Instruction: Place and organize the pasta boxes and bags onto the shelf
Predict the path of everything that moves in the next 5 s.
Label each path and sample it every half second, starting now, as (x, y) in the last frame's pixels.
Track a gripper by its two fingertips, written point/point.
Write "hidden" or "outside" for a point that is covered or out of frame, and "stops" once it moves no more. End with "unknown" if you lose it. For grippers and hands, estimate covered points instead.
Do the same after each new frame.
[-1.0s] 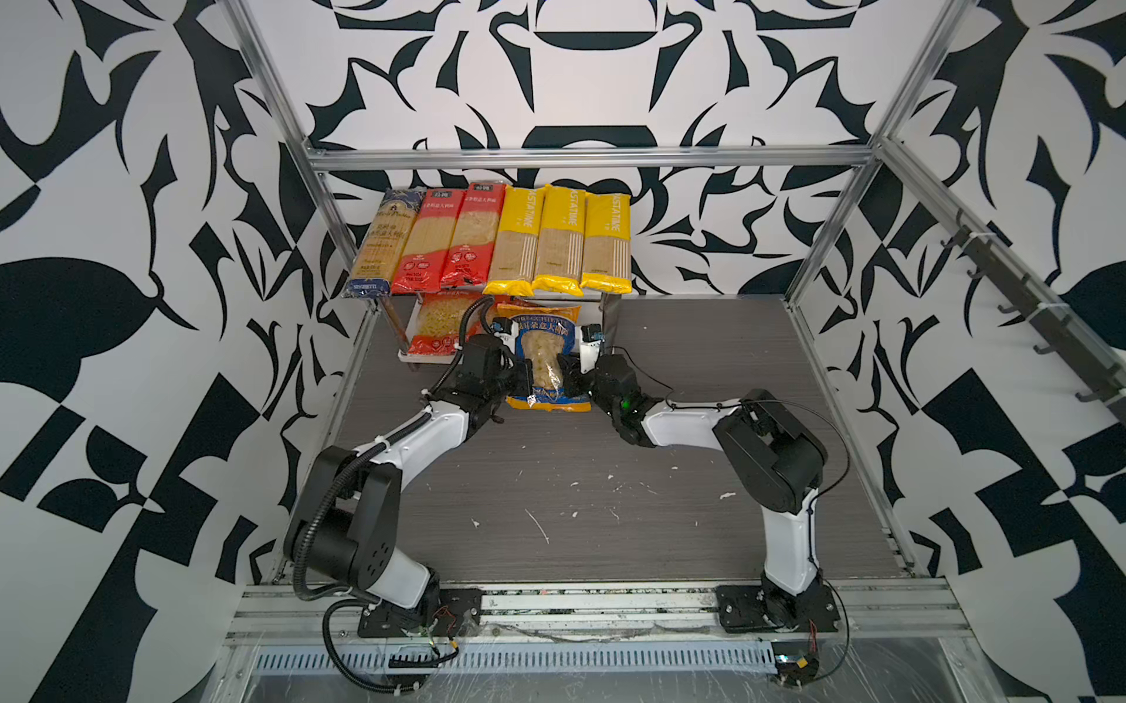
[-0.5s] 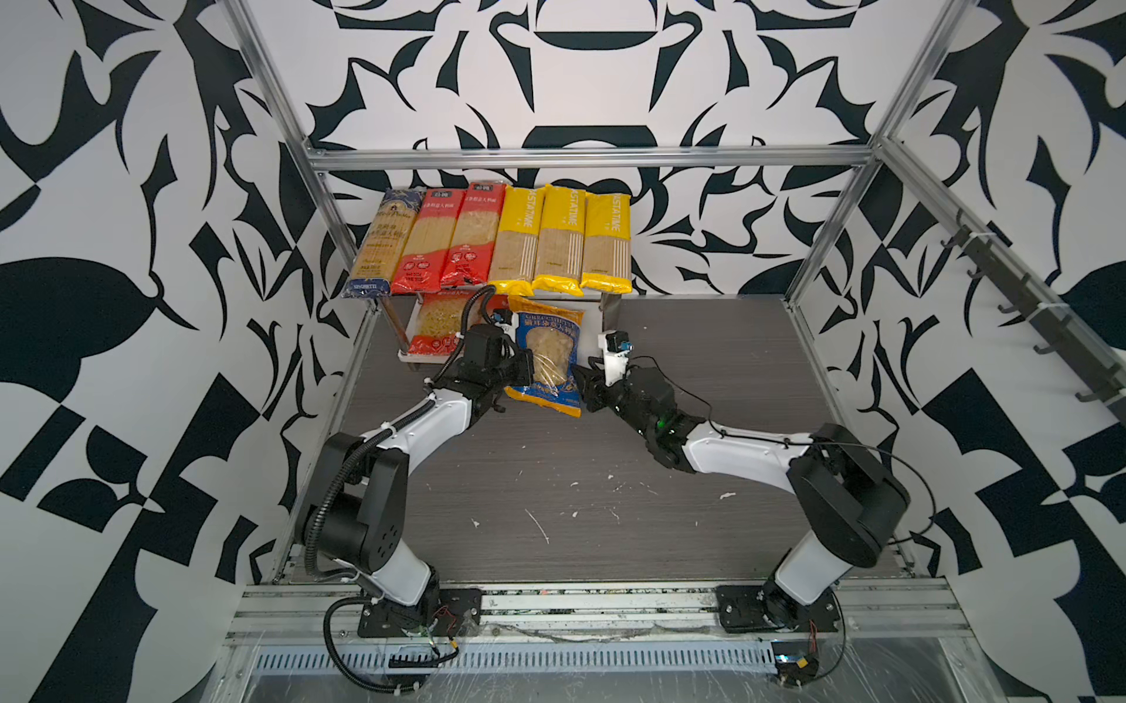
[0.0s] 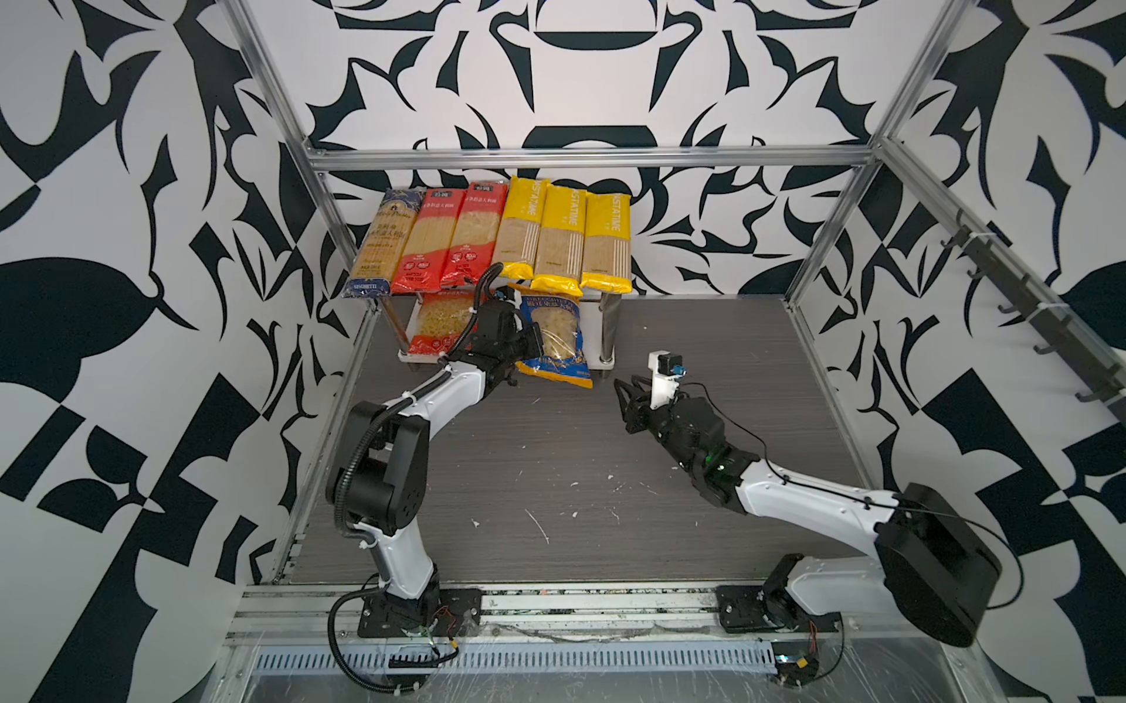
robot's left gripper: (537, 331)/(537, 331) (555, 313)/(555, 313) (532, 322)/(554, 317) (503, 346)/(532, 341) (475, 379)/(507, 375) (447, 413)/(482, 410) (400, 430)/(442, 419) (384, 419)/(424, 402) (391, 405)/(434, 391) stops
robot's right gripper: (615, 381)/(630, 378) (646, 406)/(661, 405) (649, 412)/(663, 412) (656, 420)/(669, 421) (681, 430)/(695, 430) (707, 430)/(725, 429) (750, 427)/(770, 430) (751, 416)/(770, 421) (736, 408)/(761, 413) (725, 404)/(769, 411) (724, 404)/(768, 411)

